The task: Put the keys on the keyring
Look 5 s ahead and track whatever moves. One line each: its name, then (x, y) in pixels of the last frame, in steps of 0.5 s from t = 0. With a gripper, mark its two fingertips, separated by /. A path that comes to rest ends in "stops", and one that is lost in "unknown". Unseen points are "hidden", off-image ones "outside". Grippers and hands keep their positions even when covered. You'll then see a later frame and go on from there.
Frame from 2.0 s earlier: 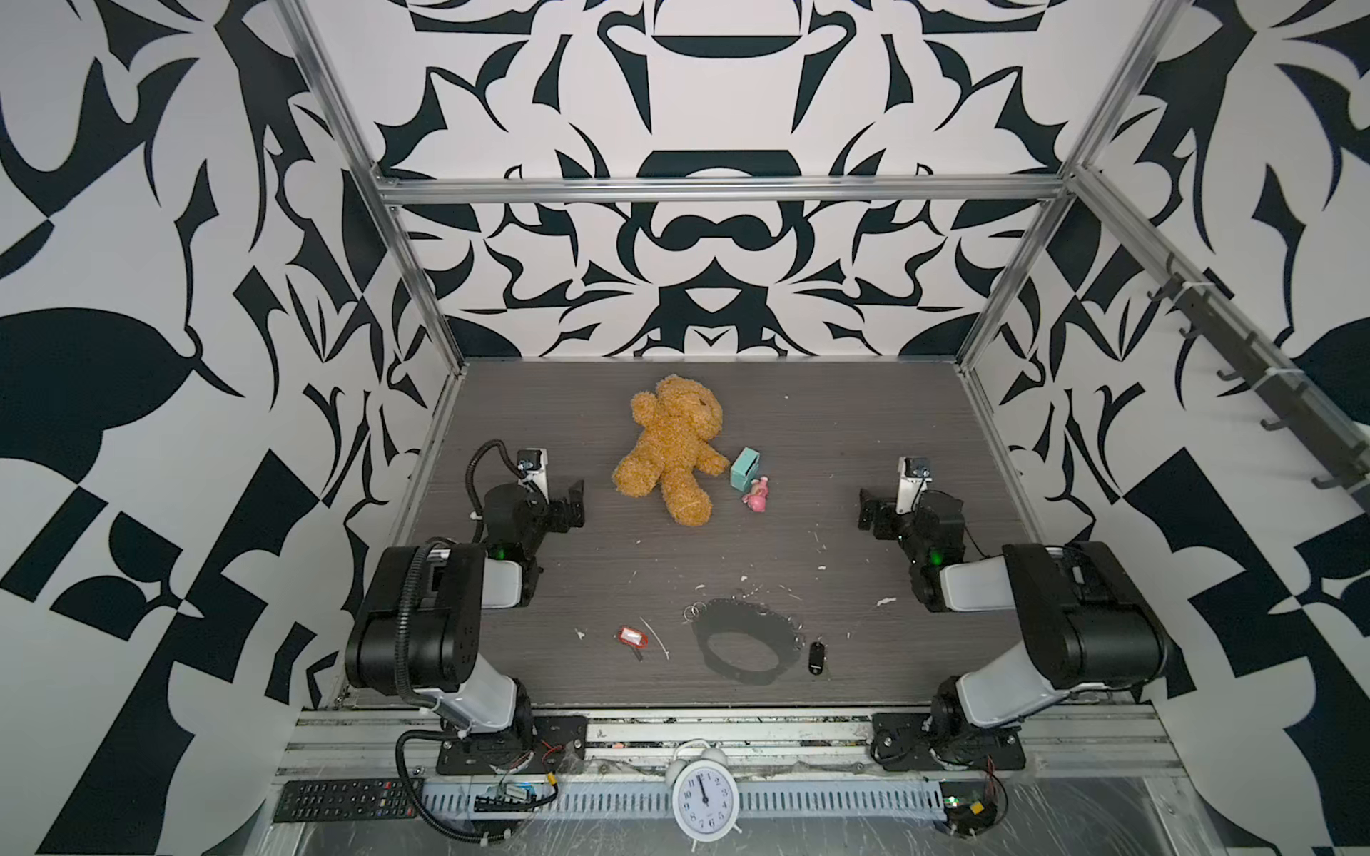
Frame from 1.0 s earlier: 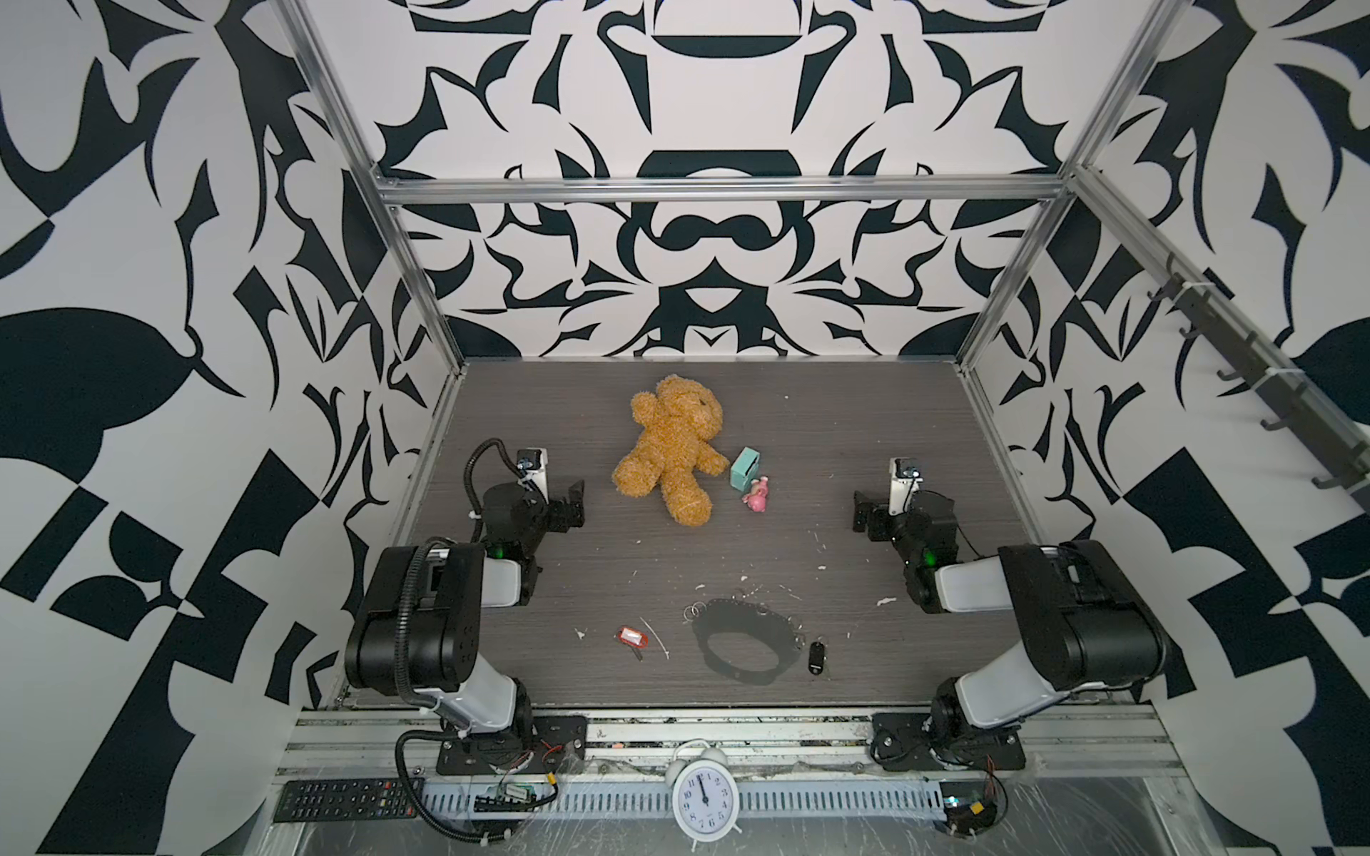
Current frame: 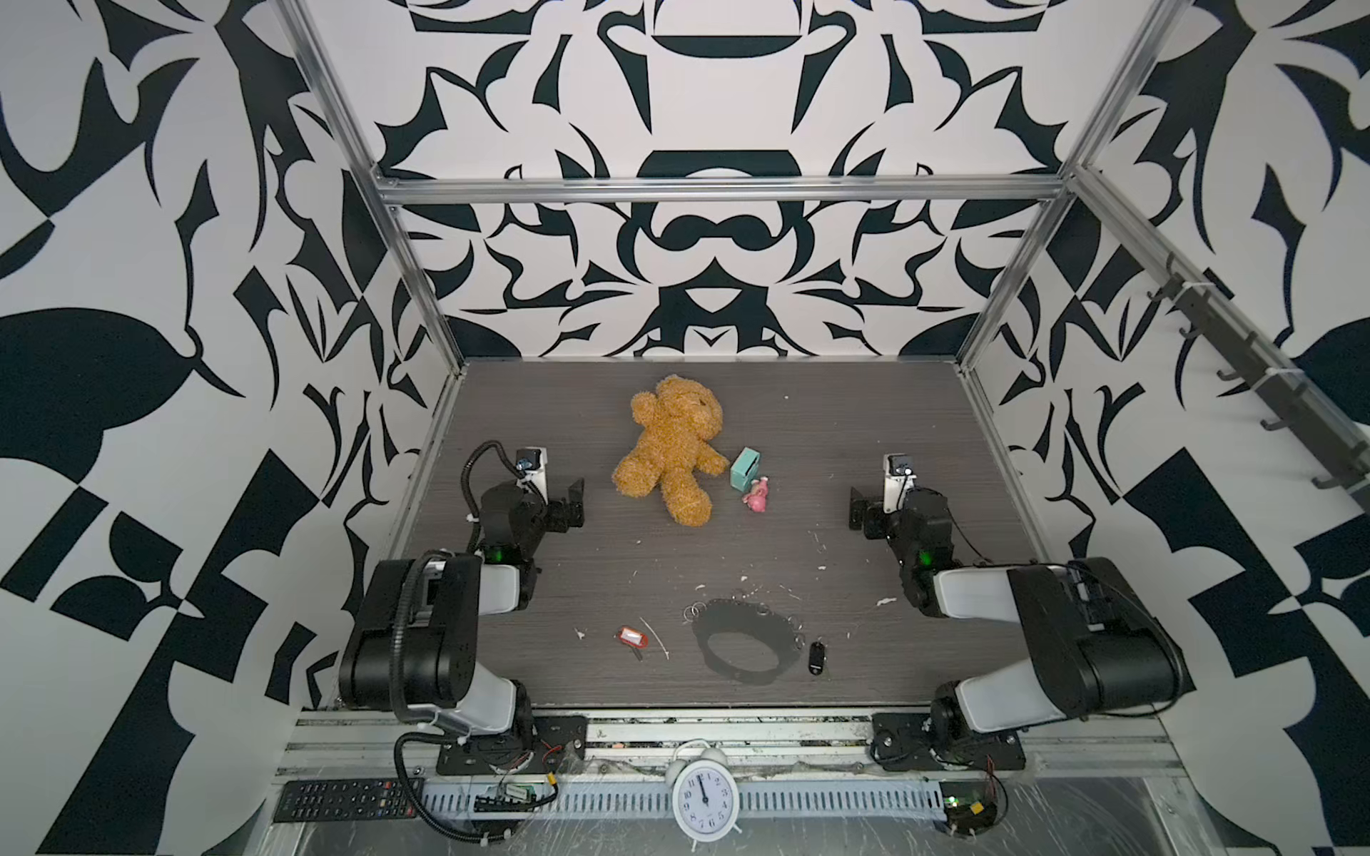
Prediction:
robot's left gripper: (530, 478)/(579, 481) (516, 458)/(571, 459) (486, 504)/(532, 478) (537, 500)/(572, 480) (633, 512)/(666, 517) (736, 551)/(757, 565) (777, 606)/(791, 618) (792, 624)/(805, 636) (796, 629)/(805, 639) stops
robot's right gripper: (855, 489)/(907, 486) (885, 473)/(943, 486) (892, 492)/(938, 514) (881, 513)/(926, 536) (872, 509)/(917, 528) stops

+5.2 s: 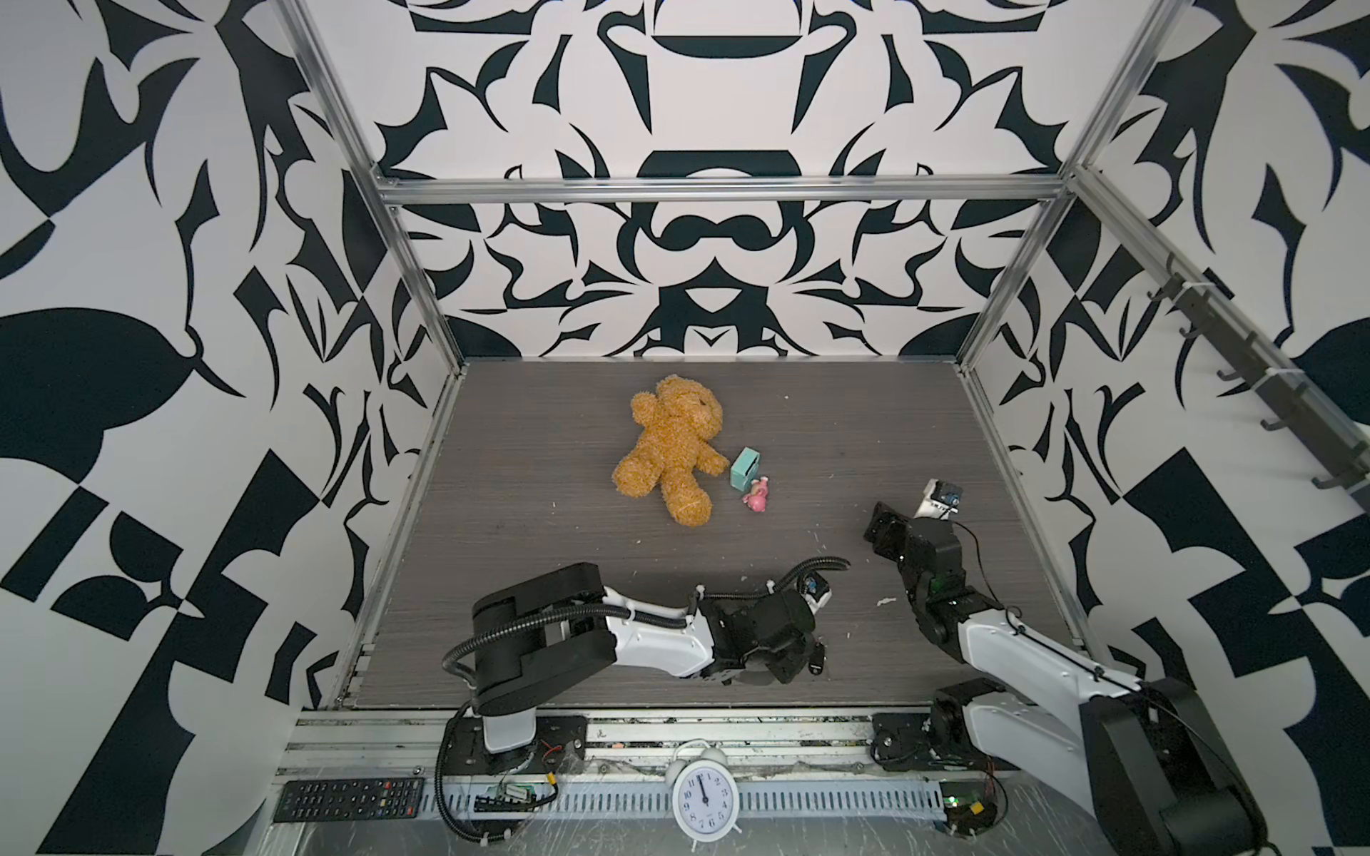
large flat metal keyring: (745, 640) (745, 640) (745, 631) (745, 614) hidden (717, 503) (735, 494) (739, 489) (726, 490) stops
robot's left gripper: (801, 634)/(808, 641) (801, 637)/(806, 642) (802, 631)/(803, 631) (784, 550)/(784, 551) (694, 514)/(694, 514) (707, 493)/(707, 493) (751, 430)/(752, 430) (744, 437)/(745, 437) (739, 433)/(739, 433) (732, 427)/(732, 427) (718, 422)/(718, 422)
robot's right gripper: (880, 504)/(921, 521) (880, 504)/(921, 521) (880, 504)/(921, 521) (879, 504)/(920, 521) (882, 498)/(925, 517) (882, 506)/(927, 525) (885, 517)/(920, 535) (833, 578)/(862, 588) (809, 610)/(849, 612) (801, 646)/(844, 638) (833, 655)/(865, 651)

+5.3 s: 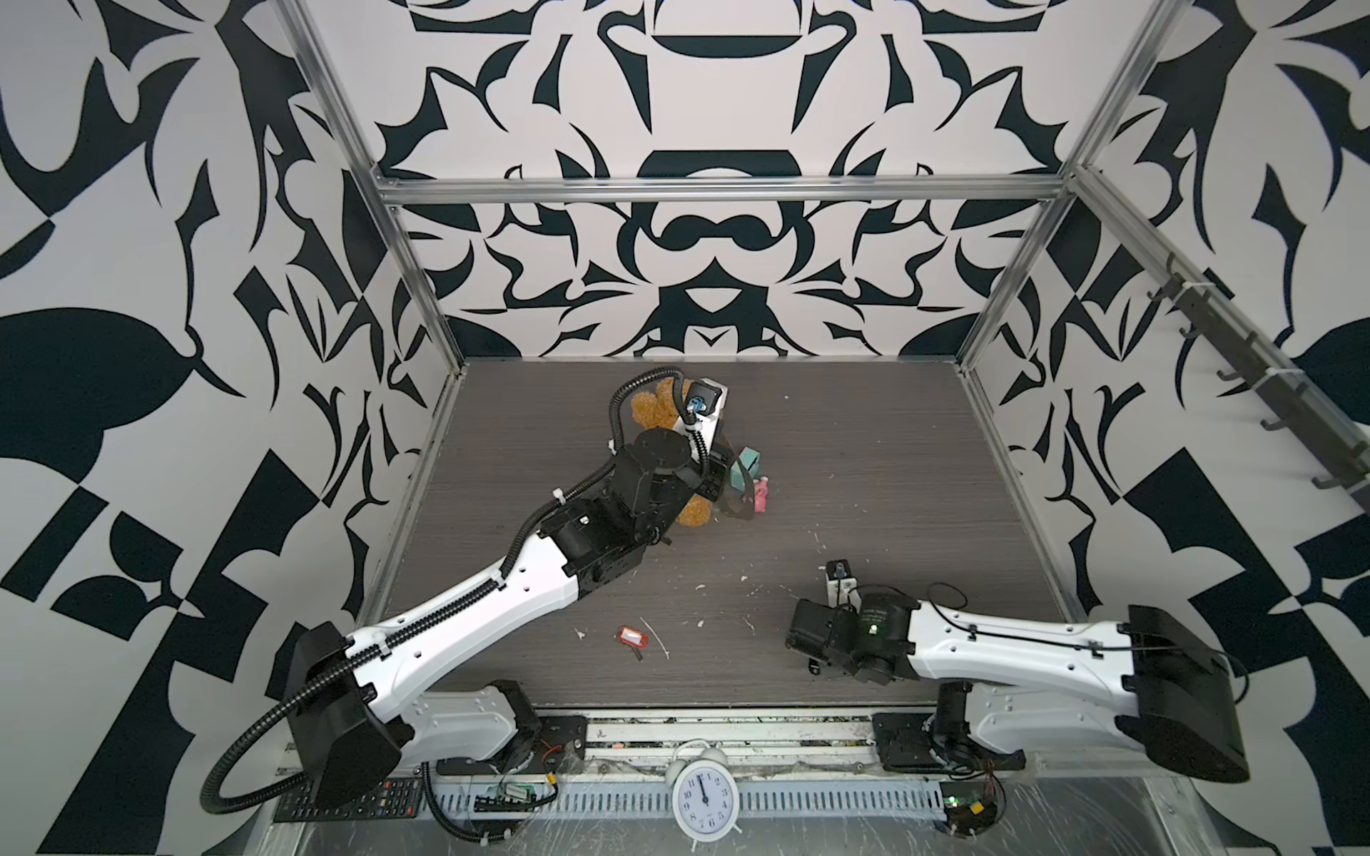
large flat metal keyring: (730, 484) (725, 479) (719, 475) (715, 477) (736, 467) (722, 470) (717, 467) (726, 464) (719, 464) (717, 460) (705, 460)
robot's right gripper: (827, 645)/(863, 642) (811, 653)/(850, 646) (834, 654)/(863, 652) (839, 640)/(867, 641) (823, 644)/(823, 644) (820, 667)/(820, 667) (851, 661)/(851, 661) (852, 643)/(852, 643) (846, 610)/(846, 610) (827, 586)/(840, 589) (824, 606)/(843, 611)

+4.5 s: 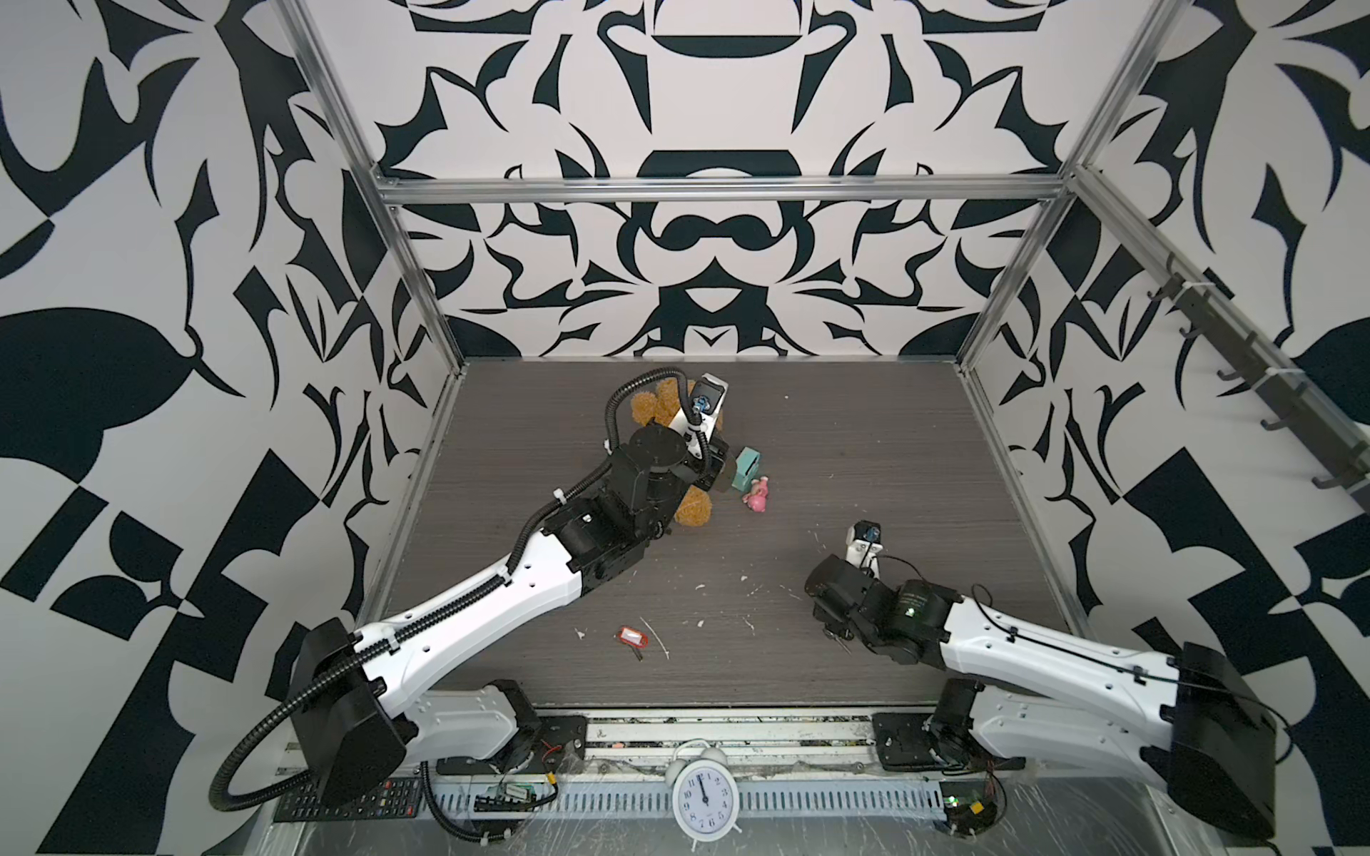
robot's right gripper: (827, 586)/(840, 589) (824, 606)/(843, 611) (829, 610)/(843, 614) (828, 613)/(834, 615) (830, 617)/(840, 619) (830, 618)/(839, 620) (832, 618)/(837, 619) (832, 618)/(837, 619) (835, 616)/(835, 616) (803, 586)/(803, 586) (770, 615)/(770, 615)

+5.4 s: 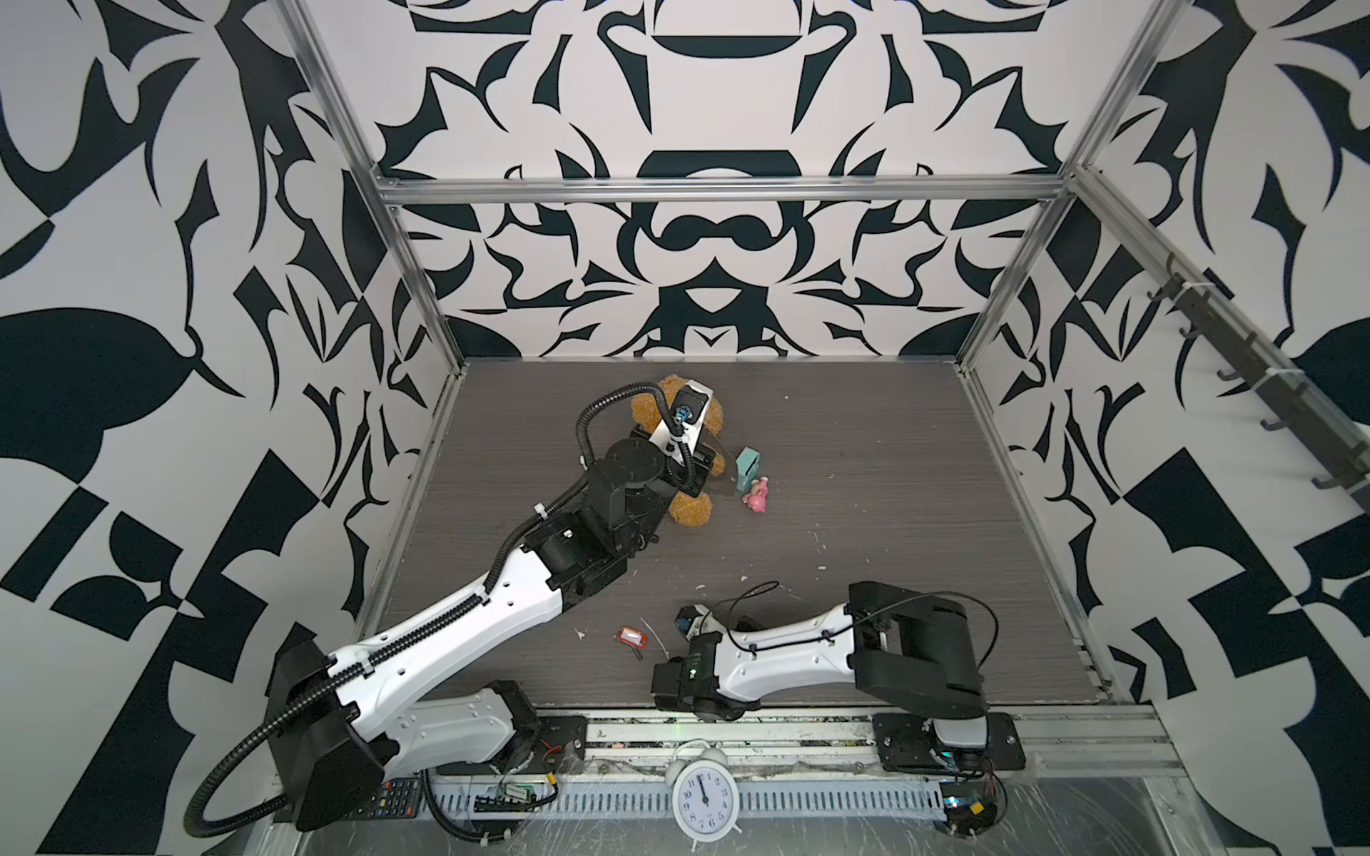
robot's right gripper: (764, 634)/(764, 634) (768, 644)/(781, 630) (778, 671)/(785, 666) (778, 634)/(788, 631) (743, 607)/(754, 603) (747, 608)/(761, 603) (712, 637)/(725, 630) (730, 618)/(741, 614) (737, 596)/(745, 594) (732, 578)/(742, 575) (733, 587)/(749, 580)

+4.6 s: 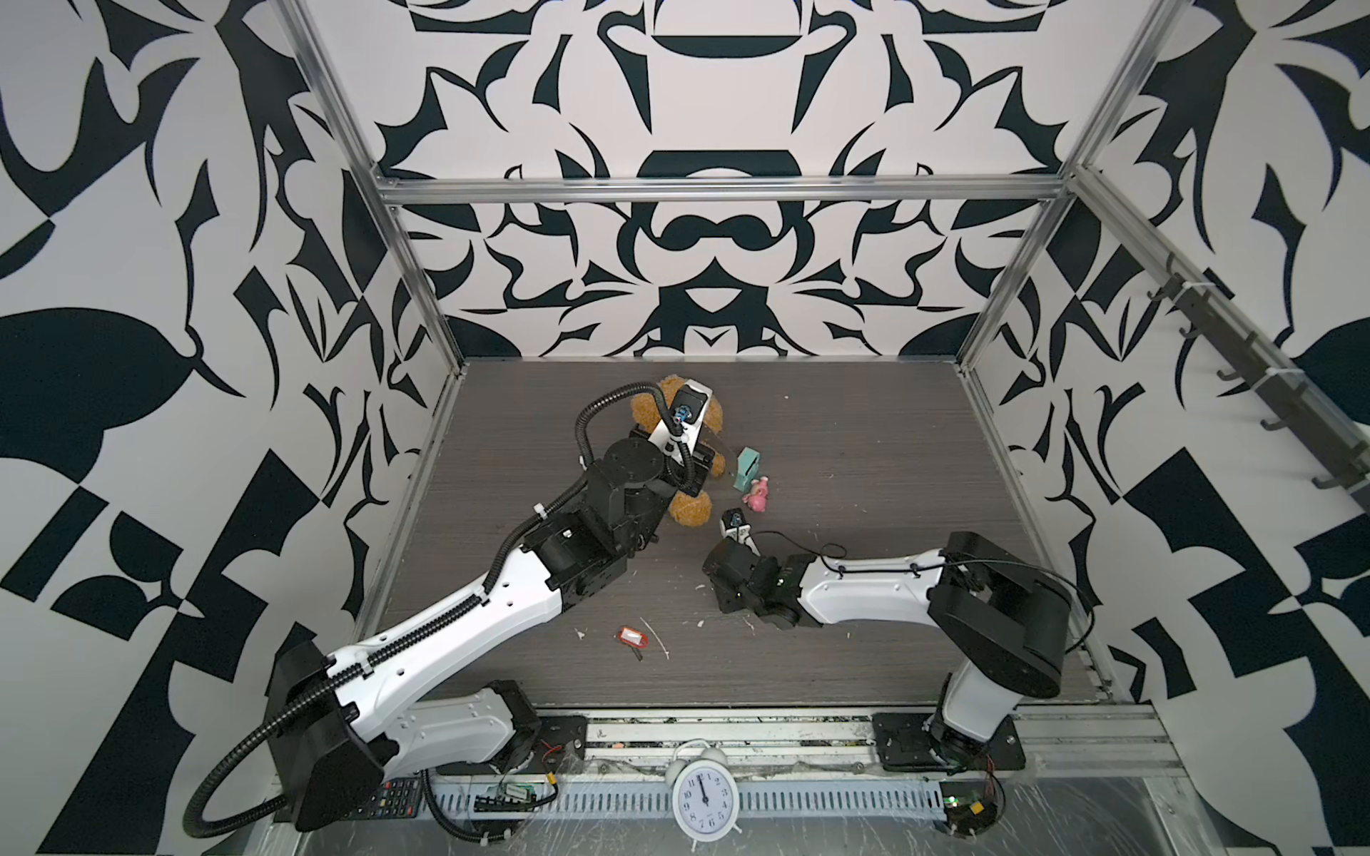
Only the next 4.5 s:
robot's left gripper: (696, 410)/(696, 410) (694, 409)/(694, 409) (693, 409)/(693, 409) (693, 409)/(693, 409) (692, 409)/(692, 409) (692, 409)/(692, 409) (692, 409)/(692, 409) (697, 415)/(697, 415) (703, 419)/(703, 419) (721, 447)/(721, 447)
robot's right gripper: (730, 575)/(739, 572) (723, 590)/(741, 581) (706, 591)/(720, 580) (707, 584)/(718, 575) (713, 585)/(725, 576) (723, 577)/(723, 577) (735, 569)/(735, 569) (744, 566)/(744, 566) (743, 553)/(743, 553) (771, 522)/(771, 522)

